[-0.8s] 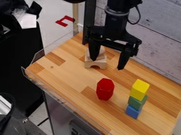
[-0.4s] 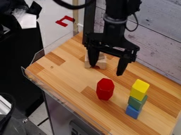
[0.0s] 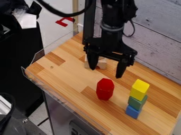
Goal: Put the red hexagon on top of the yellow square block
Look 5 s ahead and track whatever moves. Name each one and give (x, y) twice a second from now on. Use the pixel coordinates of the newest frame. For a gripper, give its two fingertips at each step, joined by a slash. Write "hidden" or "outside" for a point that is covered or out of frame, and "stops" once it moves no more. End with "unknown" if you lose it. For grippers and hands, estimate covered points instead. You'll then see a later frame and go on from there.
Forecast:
red hexagonal block: (105, 89) (105, 89) (105, 89) (105, 89) (105, 89) (105, 89) (104, 89) (102, 88) (106, 84) (117, 77) (128, 69)
black robot gripper: (93, 69)/(118, 78) (94, 76)/(118, 84) (93, 79)/(117, 87) (93, 82)/(116, 91) (92, 83)/(114, 92) (90, 84)/(112, 92) (90, 86)/(111, 94) (90, 87)/(110, 94) (94, 84)/(114, 90) (104, 76)/(125, 82) (114, 67)/(137, 75)

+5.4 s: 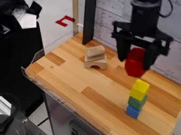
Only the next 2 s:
red hexagonal block: (136, 62) (140, 73) (141, 78) (143, 79) (145, 80)
black robot gripper: (122, 61)/(146, 69) (126, 71)/(150, 81) (128, 76)/(151, 86) (129, 76)/(153, 87) (130, 77)/(157, 88)

